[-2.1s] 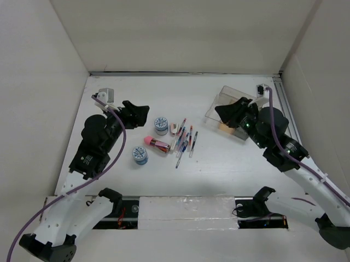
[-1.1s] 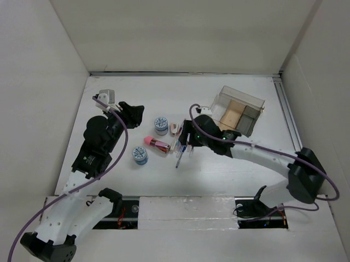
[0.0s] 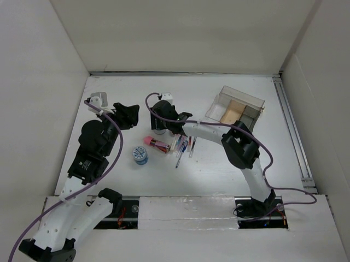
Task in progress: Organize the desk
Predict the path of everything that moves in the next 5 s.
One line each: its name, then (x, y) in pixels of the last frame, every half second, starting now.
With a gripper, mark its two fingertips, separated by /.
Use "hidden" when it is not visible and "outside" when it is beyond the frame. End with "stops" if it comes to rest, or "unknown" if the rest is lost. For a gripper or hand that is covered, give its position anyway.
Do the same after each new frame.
blue jar with patterned lid: (159, 125) (184, 108) (223, 96) (230, 92) (231, 95) (231, 96) (231, 96) (231, 96) (231, 96) hidden (231, 96)
blue jar with patterned lid: (140, 156) (140, 156) (140, 156) (140, 156) (140, 156) (140, 156) (140, 156) (140, 156) hidden (207, 88) (254, 99)
robot's left gripper: (127, 106)/(137, 105) (127, 106)/(138, 105) (128, 107)/(139, 105) (129, 107)/(139, 105) (129, 107)/(140, 105) (123, 107)/(134, 104) (104, 112)/(118, 102) (103, 112)/(117, 102) (103, 112)/(118, 103) (112, 110)/(127, 103) (117, 109)/(132, 104)
robot's right gripper: (153, 123)/(165, 121) (198, 79)/(210, 84) (226, 85)/(236, 92) (231, 82)/(240, 89) (229, 83)/(240, 91) (197, 92)/(197, 92) (138, 157)/(150, 149) (131, 159)/(144, 150) (134, 160)/(145, 154) (202, 82)/(213, 88) (255, 90)/(262, 100)

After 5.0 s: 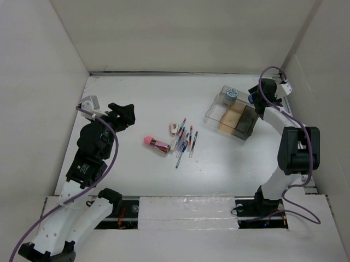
clear tube with pink cap: (157, 144) (157, 144) (157, 144) (157, 144) (157, 144) (157, 144) (156, 144) (178, 125) (220, 102) (219, 107) (216, 110)
robot's left gripper: (117, 109)/(132, 104) (118, 109)/(133, 104) (118, 109)/(134, 104) (119, 109)/(134, 104) (114, 109)/(129, 103) (110, 109)/(125, 103) (110, 109)/(125, 103) (111, 109)/(126, 103) (112, 109)/(127, 103) stops
robot's right gripper: (255, 90)/(262, 100) (253, 91)/(260, 102) (252, 89)/(261, 102) (212, 90)/(212, 90) (152, 131)/(162, 128) (151, 145)/(162, 141) (152, 148)/(159, 145) (175, 101)/(181, 103) (217, 98)/(222, 104) (218, 104)/(223, 109) (220, 102)/(220, 102)

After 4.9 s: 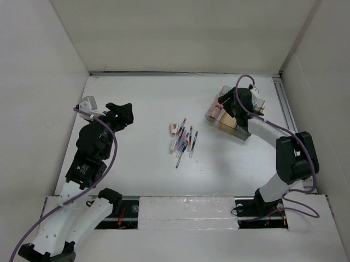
small pink and white stapler: (174, 129) (174, 129) hidden hidden hidden hidden (235, 115) hidden (235, 115) stops
robot's right gripper: (219, 99)/(225, 105) (182, 120)/(186, 121) (166, 125)/(177, 126) (169, 125)/(179, 126) (170, 126)/(176, 127) (218, 100)/(222, 104) (233, 109)/(238, 116) (208, 111)/(208, 111) (168, 142)/(175, 143) (170, 142)/(177, 143) (170, 141)/(172, 141)

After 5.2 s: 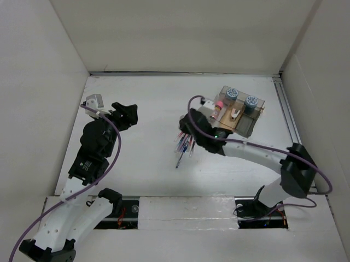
black pen: (194, 144) (194, 144) (194, 144) (194, 142) (194, 141) (194, 141) (198, 135) (230, 126) (251, 122) (249, 122) (247, 124)
robot's right gripper: (182, 120)/(184, 121) (234, 112)/(235, 113) (230, 111)/(231, 113) (197, 133)/(201, 135) (193, 136)/(196, 137) (194, 139)/(196, 140) (196, 138)/(196, 138) (249, 111)/(249, 111) (258, 118)/(258, 118) (249, 112)/(253, 117) (193, 137)/(195, 138)

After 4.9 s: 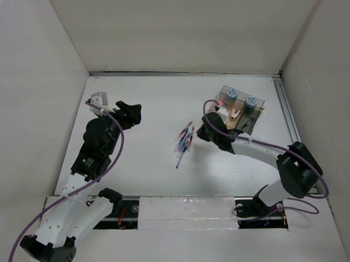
orange pen: (191, 139) (191, 139) (191, 139) (200, 132) (224, 120) (245, 121) (242, 122) stops
blue pen: (182, 154) (182, 154) (182, 154) (182, 154) (183, 154) (183, 154) (183, 154) (183, 154) (183, 154) (190, 155) (211, 133)
light blue pen: (182, 139) (182, 139) (181, 139) (179, 139) (179, 139) (179, 139) (179, 139) (179, 139) (179, 139) (175, 137) (174, 136)
robot's right gripper: (198, 131)/(199, 131) (188, 136)/(191, 137) (192, 136)/(194, 136) (194, 136)/(194, 136) (242, 115)/(242, 115) (249, 118)/(249, 118) (239, 112)/(239, 112) (179, 150)/(186, 151) (180, 156)/(184, 156) (190, 156)/(190, 156) (220, 127)/(220, 127)

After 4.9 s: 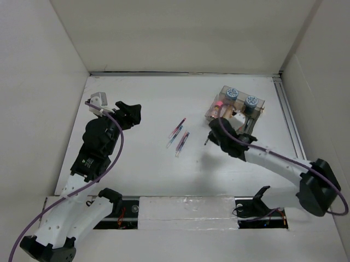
blue pen: (211, 133) hidden (249, 120) (248, 122) (251, 123) stops
red pen: (177, 128) (177, 128) (177, 128) (177, 128) (177, 128) (177, 128) (176, 128) (176, 128) hidden hidden (157, 116)
light blue pen: (174, 136) (174, 136) (174, 136) (174, 136) (174, 136) (174, 136) (172, 136) (172, 136) (172, 136) (171, 136) (166, 134)
pink pen: (182, 140) (182, 140) (182, 140) (182, 140) (182, 140) (182, 140) (173, 138) (173, 138) (173, 138) (173, 138) (169, 135)
dark blue pen: (183, 144) (183, 144) (183, 144) (183, 144) (183, 144) (183, 144) (174, 141) (174, 141) (174, 141) (176, 141) (183, 142)
robot's right gripper: (211, 133)/(211, 133) (248, 116)/(248, 116) (249, 118)/(249, 118) (249, 113)/(250, 117) (188, 128)/(192, 130) (184, 141)/(186, 142) (183, 142)/(184, 142) (176, 138)/(179, 139) (172, 138)/(176, 139) (176, 139)/(179, 140) (184, 143)/(184, 144)

